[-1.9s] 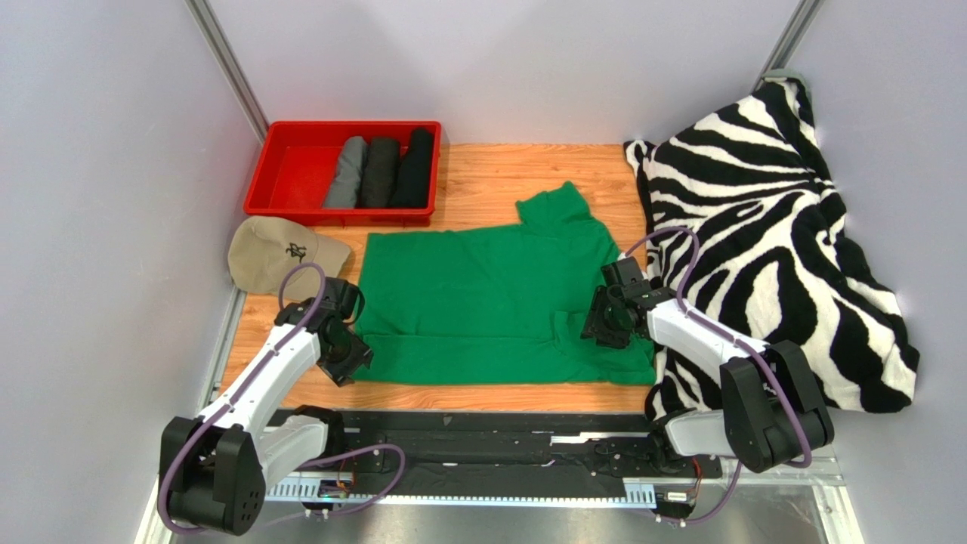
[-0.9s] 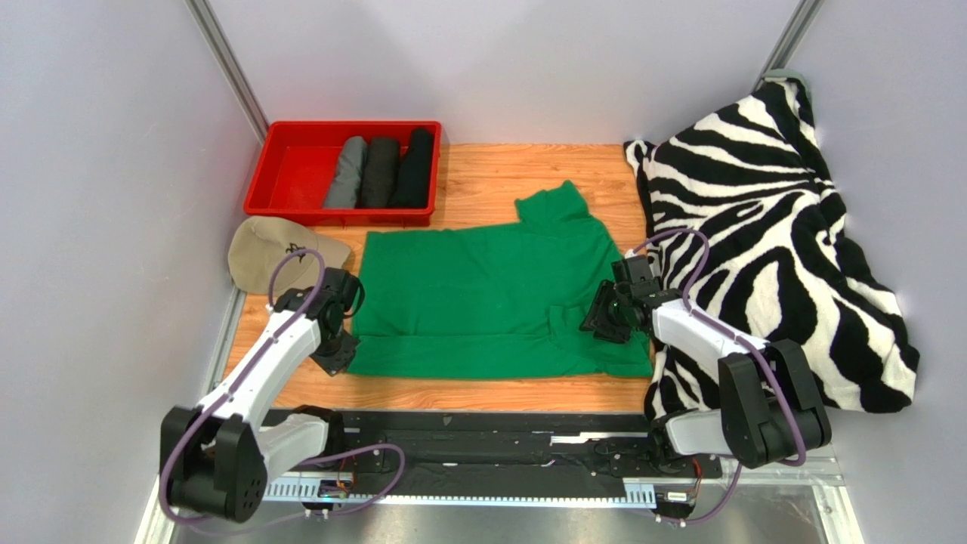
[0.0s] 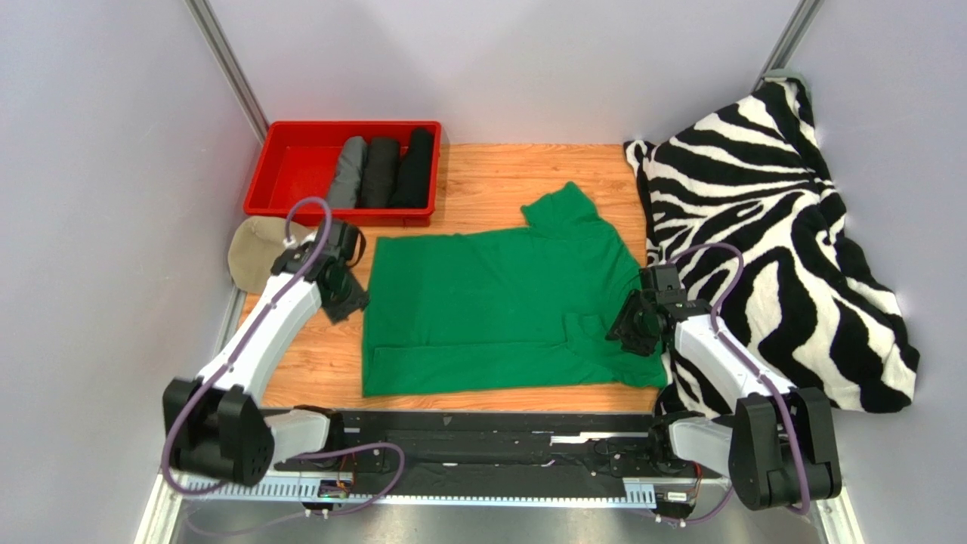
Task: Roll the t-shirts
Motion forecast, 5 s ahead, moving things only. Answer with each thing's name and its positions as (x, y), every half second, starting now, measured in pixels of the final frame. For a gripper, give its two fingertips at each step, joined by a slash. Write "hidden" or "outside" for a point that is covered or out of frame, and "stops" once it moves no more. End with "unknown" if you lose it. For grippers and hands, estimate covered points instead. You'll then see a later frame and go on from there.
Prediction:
robot's left gripper: (348, 316)/(359, 309) (380, 243)/(391, 240) (392, 257)/(398, 255) (379, 328)/(385, 324) (377, 351)/(383, 346) (373, 357)/(379, 352) (368, 358)/(371, 356) (369, 351)/(373, 348) (371, 352)/(376, 349) stops
robot's right gripper: (606, 337)/(620, 346) (591, 245)/(605, 252) (591, 274)/(605, 280) (610, 293)/(624, 301) (611, 308)/(626, 316) (612, 314)/(627, 322) stops

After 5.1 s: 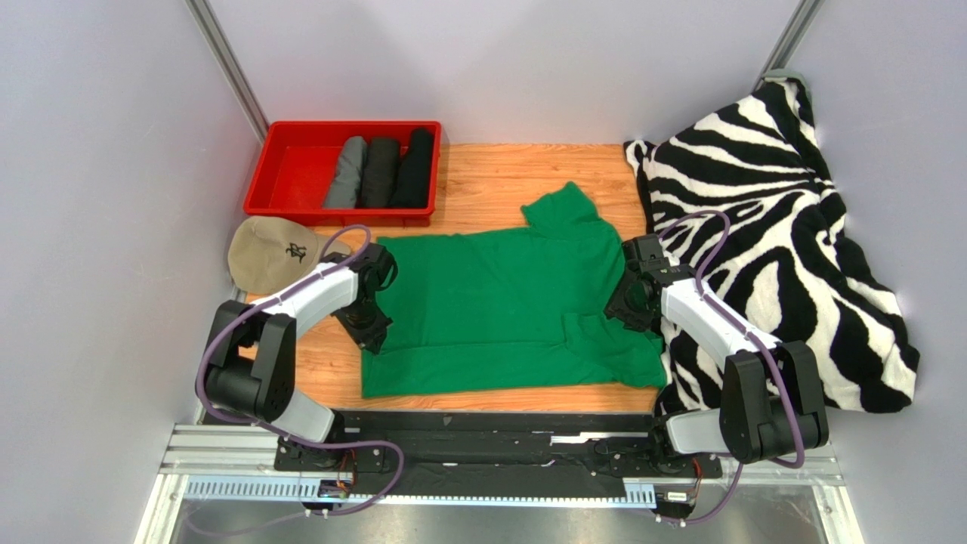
robot's left gripper: (375, 351)/(375, 351) (361, 351)/(361, 351) (362, 349)/(362, 349) (360, 346)/(360, 346) (360, 346)/(360, 346) (359, 347)/(359, 347) (356, 338)/(356, 338) (352, 336)/(365, 329) (350, 381)/(364, 367) (355, 386)/(367, 372) (355, 375)/(355, 375)
robot's right gripper: (610, 317)/(625, 325) (613, 311)/(631, 321) (616, 318)/(629, 325) (628, 312)/(628, 312) (615, 308)/(631, 317) (626, 309)/(626, 309) (632, 289)/(632, 289) (622, 287)/(639, 294) (618, 335)/(636, 345) (612, 343)/(634, 355) (611, 340)/(637, 354)

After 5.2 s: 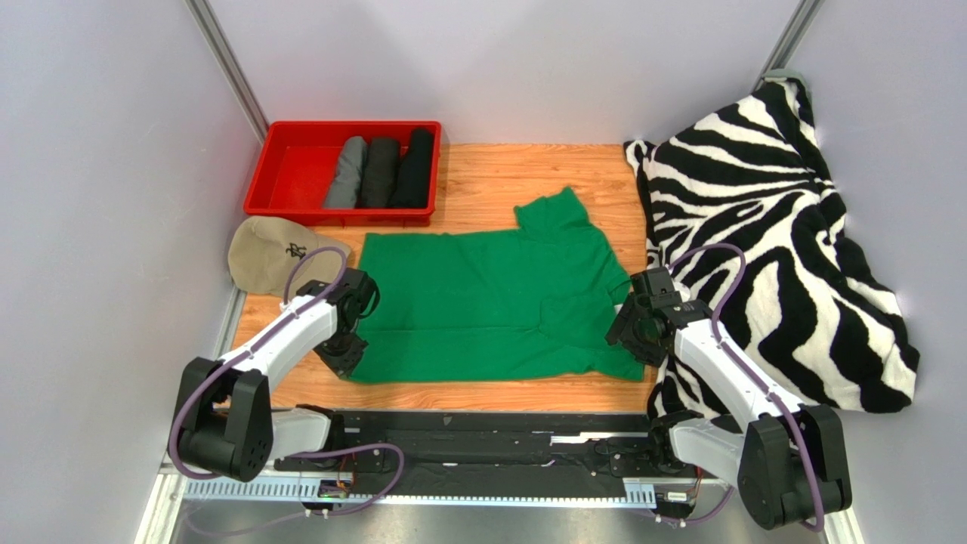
robot's left gripper: (344, 374)/(344, 374) (338, 369)/(338, 369) (336, 368)/(336, 368) (327, 370)/(327, 370) (317, 336)/(337, 321) (362, 238)/(378, 235) (356, 239)/(368, 236) (360, 245)/(372, 241) (358, 242)/(369, 239) (363, 245)/(369, 243) (352, 244)/(365, 242)
robot's right gripper: (611, 343)/(637, 357) (619, 364)/(642, 380) (630, 363)/(630, 363) (641, 363)/(641, 363) (616, 327)/(654, 353) (575, 241)/(609, 256) (579, 232)/(610, 246) (575, 231)/(605, 245) (572, 234)/(601, 248) (569, 233)/(597, 246) (567, 229)/(594, 241)

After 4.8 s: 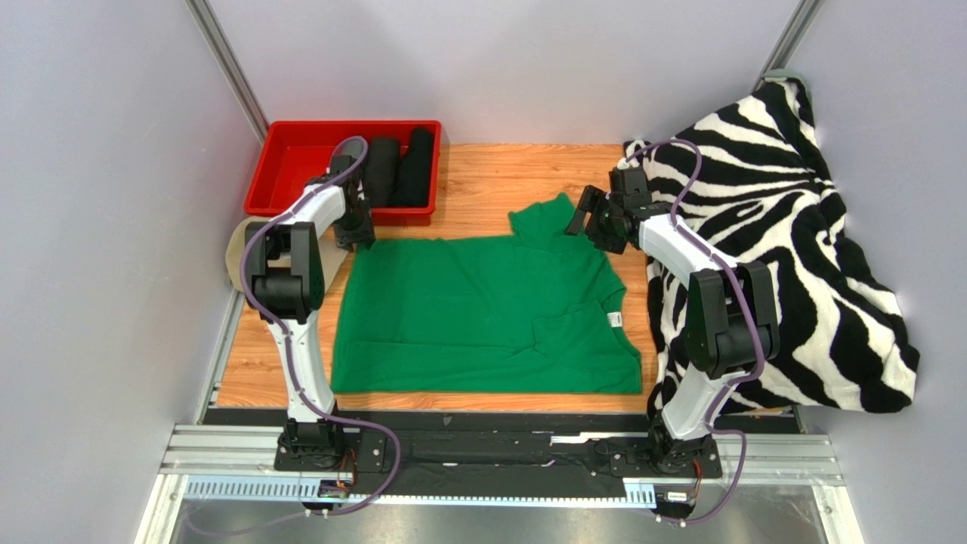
robot's left gripper: (353, 249)/(367, 246) (357, 239)/(362, 239) (356, 244)/(366, 243) (363, 244)/(363, 244) (363, 241)/(363, 241) (365, 242)/(365, 242) (365, 240)/(365, 240) (365, 237)/(365, 237) (361, 234)/(361, 234) (360, 231)/(360, 231) (355, 271)/(355, 271)
robot's right gripper: (568, 232)/(595, 244) (568, 228)/(595, 239) (569, 220)/(598, 228) (569, 222)/(598, 230) (568, 208)/(597, 215) (576, 212)/(585, 214) (581, 209)/(581, 209) (585, 203)/(585, 203) (601, 189)/(601, 189) (611, 216)/(611, 216) (616, 273)/(616, 273)

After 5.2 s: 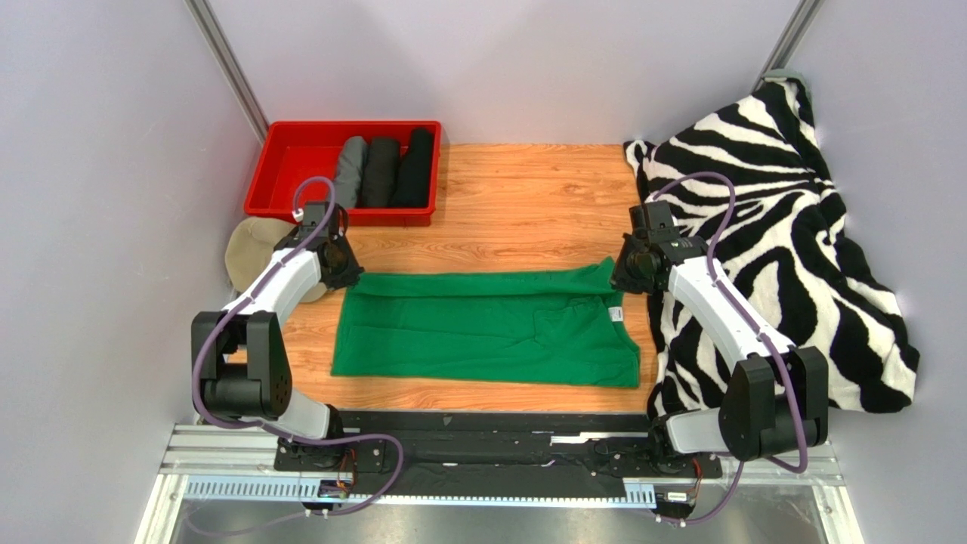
robot's left gripper: (354, 281)/(354, 281) (351, 287)/(351, 287) (352, 301)/(352, 301) (347, 298)/(347, 298) (341, 303)/(353, 296) (364, 302)/(364, 301) (350, 314)/(361, 305) (351, 326)/(361, 315) (356, 322)/(357, 321) stops
robot's right gripper: (615, 286)/(615, 286) (615, 302)/(615, 302) (610, 318)/(610, 318) (610, 315)/(610, 315) (601, 332)/(619, 339) (542, 292)/(558, 293) (530, 292)/(546, 292) (568, 306)/(585, 308) (588, 332)/(611, 339) (589, 338)/(608, 345) (599, 326)/(599, 326)

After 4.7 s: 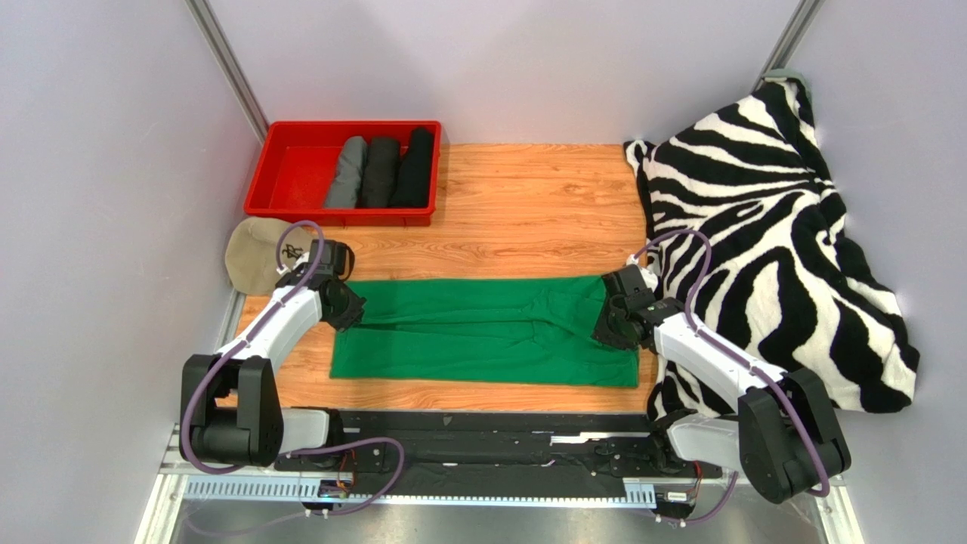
robot's left gripper: (357, 319)/(357, 319) (353, 290)/(353, 290) (349, 250)/(349, 250) (356, 302)/(356, 302) (354, 301)/(354, 301) (357, 321)/(357, 321) (375, 290)/(388, 284) (517, 283)/(529, 284) (544, 300)/(555, 302) (544, 304)/(554, 306) (552, 312)/(552, 312)
robot's right gripper: (594, 336)/(602, 339) (602, 300)/(602, 300) (601, 268)/(601, 268) (608, 318)/(608, 318) (606, 327)/(606, 327) (606, 349)/(607, 349) (600, 311)/(618, 317) (610, 308)/(625, 315) (612, 317)/(626, 324) stops

